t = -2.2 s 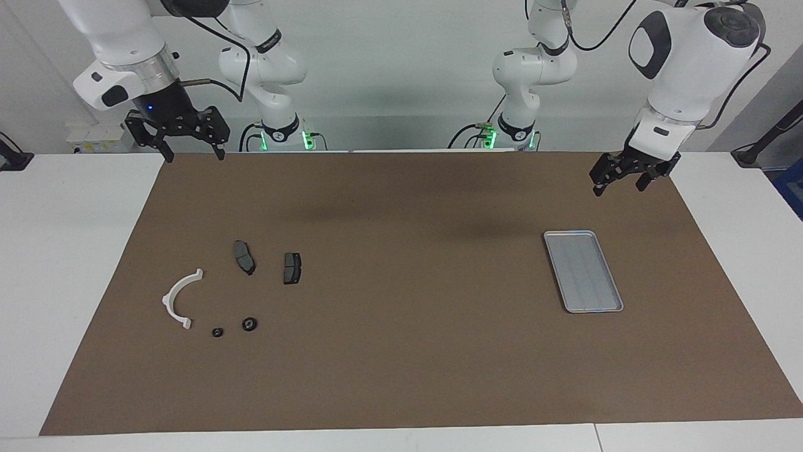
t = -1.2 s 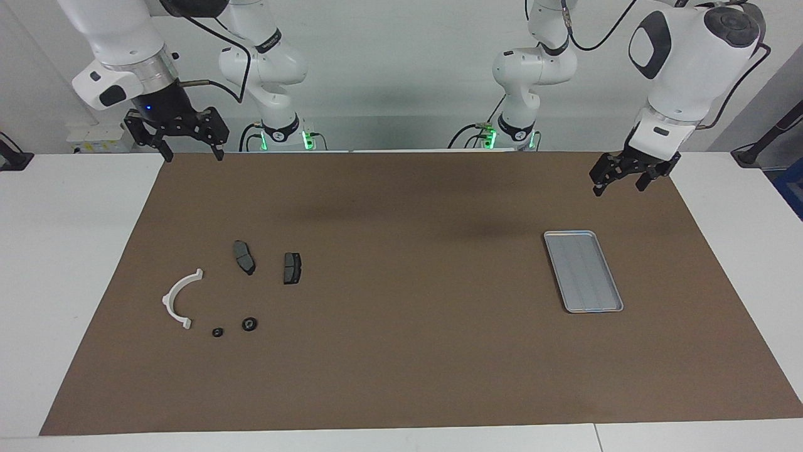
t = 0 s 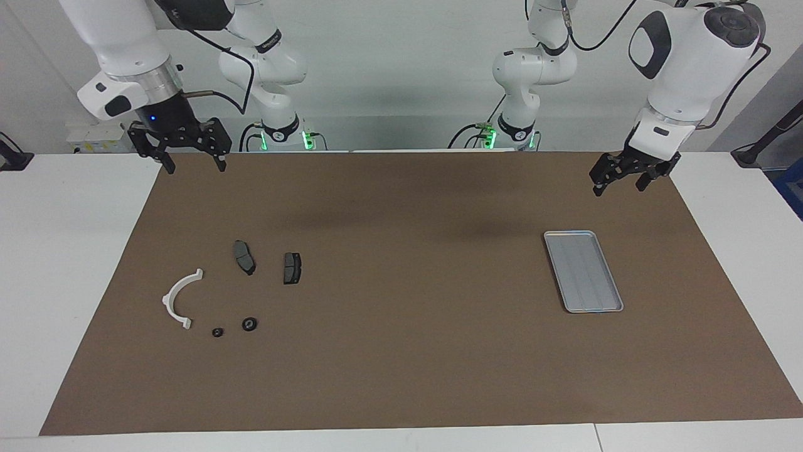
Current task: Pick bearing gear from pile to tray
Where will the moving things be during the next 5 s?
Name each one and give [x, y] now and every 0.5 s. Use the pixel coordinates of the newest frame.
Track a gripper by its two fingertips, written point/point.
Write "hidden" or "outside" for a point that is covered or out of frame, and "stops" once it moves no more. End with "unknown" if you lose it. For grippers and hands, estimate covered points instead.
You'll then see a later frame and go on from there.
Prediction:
robot's right gripper: [173, 169]/[220, 168] [197, 218]/[241, 215] [207, 266]/[248, 263] [206, 302]/[246, 298] [230, 324]/[267, 319] [236, 327]/[270, 323] [232, 328]/[266, 325] [234, 328]/[265, 325] [236, 328]/[260, 325] stops

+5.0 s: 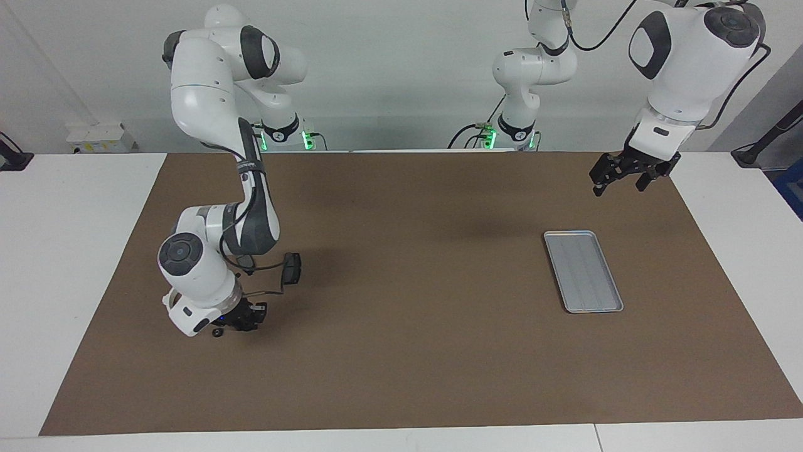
larger black bearing gear: [250, 324] [248, 299] [344, 248] [422, 222] [443, 228] [446, 242] [448, 256] [442, 254] stops
robot's left gripper: [601, 193]/[640, 187] [601, 193]/[640, 187] [601, 193]/[640, 187] [601, 193]/[640, 187] [601, 193]/[640, 187] [601, 193]/[640, 187] [601, 193]/[640, 187] [601, 193]/[640, 187] [597, 192]/[637, 187] [577, 198]/[615, 190] [505, 226]/[535, 211]
robot's right gripper: [240, 326]/[254, 325] [242, 299]/[256, 297] [340, 242]/[354, 246] [420, 212]/[432, 218] [438, 236]/[449, 242] [440, 248]/[450, 254] [441, 255]/[451, 261] [423, 245]/[446, 260] [364, 252]/[401, 264] [249, 284]/[292, 283] [190, 314]/[233, 306]

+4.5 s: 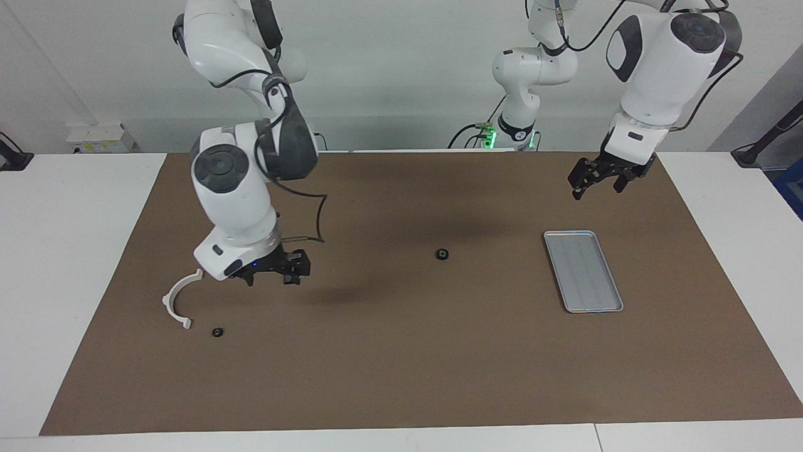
larger black bearing gear: [442, 254] [442, 254] [442, 254] [442, 254] [442, 254] [462, 252] [513, 248] [556, 245] [565, 248] [573, 250] [575, 249]
smaller black bearing gear: [217, 331] [217, 331] [217, 331] [217, 331] [217, 331] [217, 331] [217, 331] [217, 331] [216, 326] [227, 311] [297, 247]
robot's left gripper: [579, 197]/[617, 190] [508, 225]/[537, 210] [448, 253]/[474, 236] [431, 266]/[455, 249] [433, 265]/[451, 253] [439, 262]/[448, 256] [473, 252]/[482, 246] [565, 252]/[576, 249] [575, 254]/[586, 253] stops
robot's right gripper: [252, 283]/[295, 282] [191, 314]/[234, 306] [195, 327]/[234, 318] [206, 332]/[244, 322] [201, 335]/[240, 326] [203, 339]/[235, 332] [205, 339]/[232, 333] [205, 337]/[226, 332] [210, 334]/[220, 332] [213, 318]/[223, 316] [297, 247]/[307, 248]

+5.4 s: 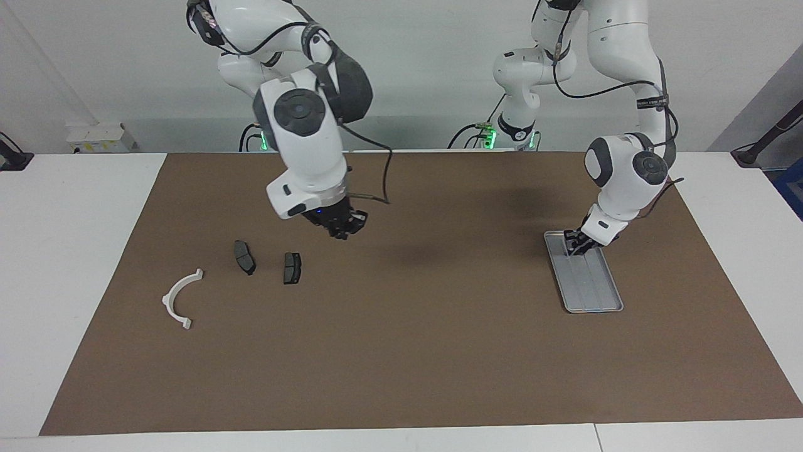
smaller black bearing gear: [343, 235] [438, 237] [445, 257] [443, 261] [442, 260] [440, 260] [440, 260] [440, 260] [440, 260] [437, 260] [433, 260]
robot's left gripper: [572, 252]/[583, 252] [571, 252]/[583, 251] [565, 251]/[592, 249] [567, 253]/[598, 247] [555, 256]/[584, 248] [535, 259]/[563, 248] [467, 256]/[488, 243] [434, 267]/[452, 256] [435, 267]/[449, 259] [432, 267]/[446, 259] [436, 265]/[442, 261]
robot's right gripper: [391, 217]/[400, 221] [433, 237]/[441, 242] [439, 255]/[446, 259] [438, 260]/[445, 264] [431, 257]/[445, 265] [396, 251]/[428, 269] [279, 255]/[324, 257] [196, 259]/[245, 253] [188, 248]/[239, 241] [169, 219]/[220, 212] [164, 183]/[214, 178]

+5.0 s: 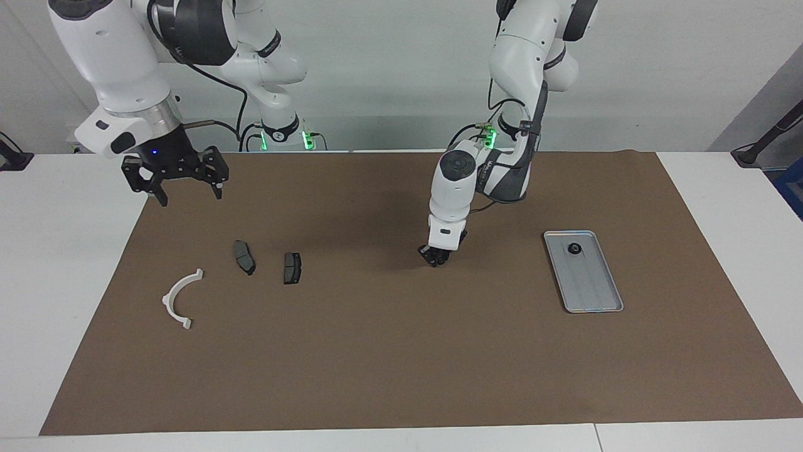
smaller black bearing gear: [433, 260] [483, 263] [564, 268] [578, 276] [578, 279] stops
robot's left gripper: [436, 265]/[442, 261] [483, 269]/[490, 265] [569, 273]/[576, 271] [580, 283]/[588, 280] [580, 282]/[587, 280] [580, 282]/[587, 280] [581, 282]/[589, 280] [579, 282]/[599, 275] [596, 227]/[630, 215] [594, 185]/[630, 175] [596, 191]/[630, 181]
robot's right gripper: [164, 182]/[214, 176] [165, 173]/[214, 168] [167, 165]/[215, 160] [167, 165]/[215, 160] [170, 165]/[218, 160] stops

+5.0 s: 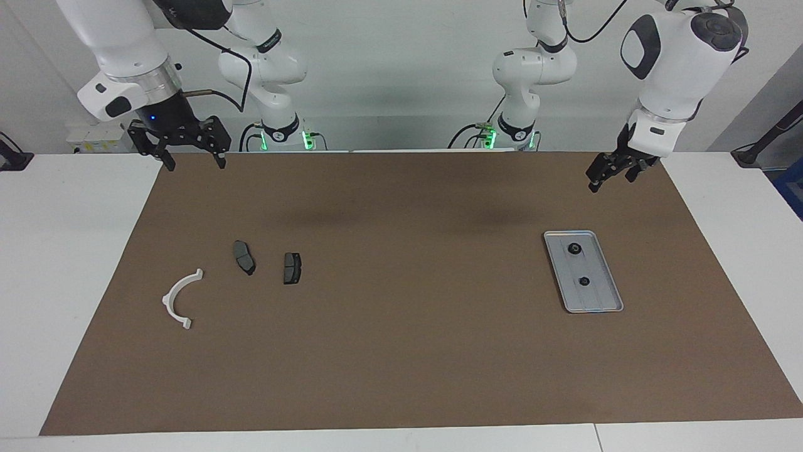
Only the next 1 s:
robot's left gripper: [596, 190]/[630, 179] [597, 210]/[632, 200] [594, 200]/[630, 191]

